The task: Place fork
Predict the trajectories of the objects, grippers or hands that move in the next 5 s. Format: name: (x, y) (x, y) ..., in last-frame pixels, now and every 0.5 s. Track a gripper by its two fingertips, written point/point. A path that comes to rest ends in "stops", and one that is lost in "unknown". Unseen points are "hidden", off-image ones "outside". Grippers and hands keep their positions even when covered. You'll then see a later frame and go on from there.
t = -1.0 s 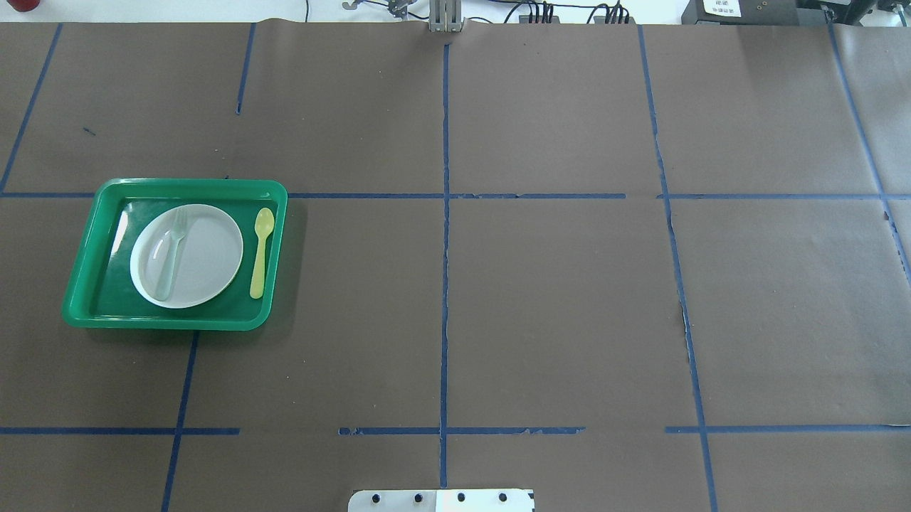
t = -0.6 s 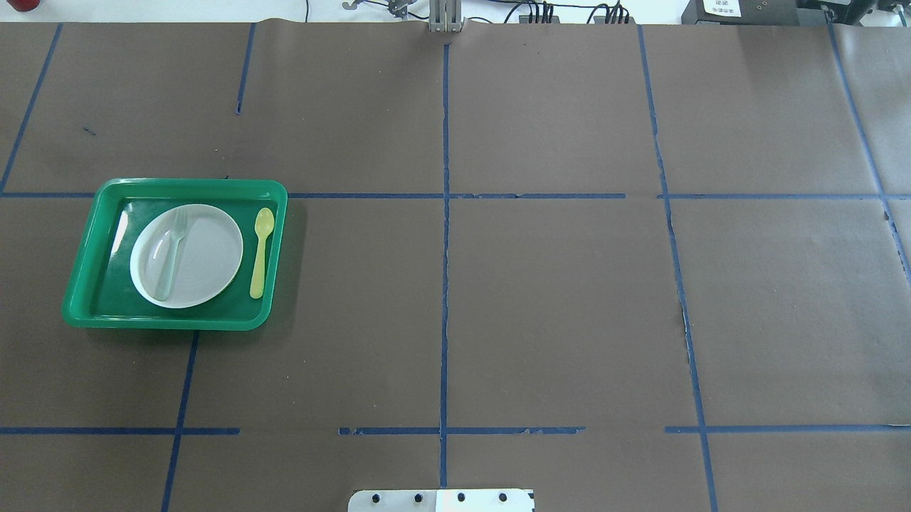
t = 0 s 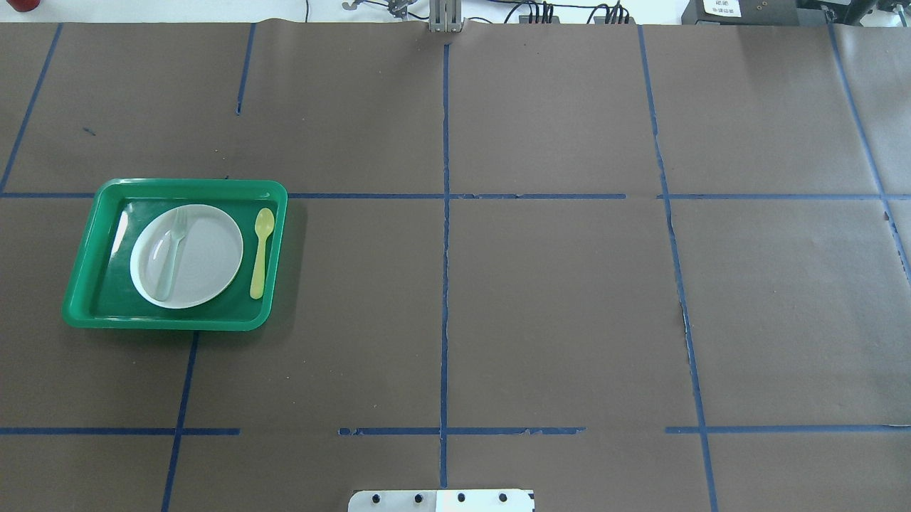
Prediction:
pale green plastic fork: (172, 255) (172, 255) (172, 255) (172, 255) (172, 255) (172, 254) (171, 253) (141, 228) (123, 215) (106, 219) (116, 236)
robot's left gripper: outside (23, 192)/(74, 202) (126, 221)/(172, 230) (147, 239)/(185, 247) (151, 248)/(185, 255) (154, 252)/(184, 258) (165, 257)/(177, 260) (154, 238)/(158, 239) (105, 216)/(110, 216) (100, 224)/(104, 224) (106, 230)/(111, 231)

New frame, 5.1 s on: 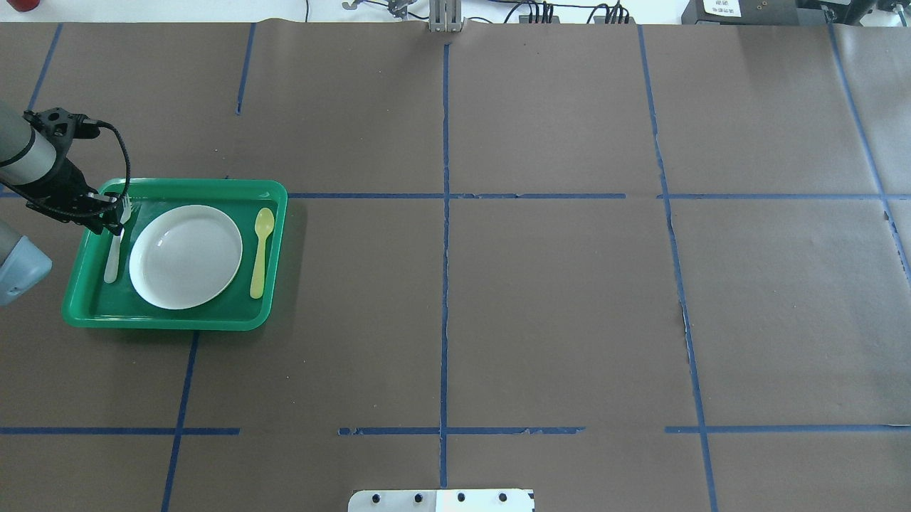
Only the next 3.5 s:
robot's left gripper: (106, 230)/(112, 231) (72, 213)/(117, 220) outside outside outside stops

